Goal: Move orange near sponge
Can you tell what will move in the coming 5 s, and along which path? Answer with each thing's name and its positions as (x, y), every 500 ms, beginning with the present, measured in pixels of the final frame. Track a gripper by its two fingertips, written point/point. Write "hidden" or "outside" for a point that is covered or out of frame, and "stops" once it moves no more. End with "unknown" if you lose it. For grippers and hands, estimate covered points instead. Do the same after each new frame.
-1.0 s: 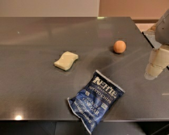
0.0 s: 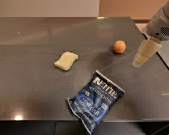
orange: (120, 47) (120, 47) (120, 47) (120, 47) (120, 47) (120, 47) (120, 46) (117, 45) (113, 44) (102, 39) (93, 38)
robot gripper: (135, 66)/(142, 31) (125, 59)/(136, 32) (118, 54)/(129, 34) (116, 51)/(126, 35) (116, 51)/(125, 37) (116, 52)/(123, 40) (117, 51)/(120, 44) (114, 50)/(117, 42) (110, 49)/(113, 41) (100, 45)/(101, 36) (91, 45)/(92, 34)

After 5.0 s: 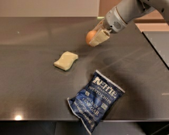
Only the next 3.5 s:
orange: (93, 38) (89, 43) (84, 49) (83, 53) (83, 56) (82, 57) (81, 59) (80, 61)
robot gripper: (91, 45)/(92, 34) (87, 50)/(88, 40) (83, 56)/(83, 45) (82, 60)/(82, 49) (81, 62)/(81, 52) (81, 64)/(80, 53) (81, 67)/(80, 51) (82, 70)/(80, 49)

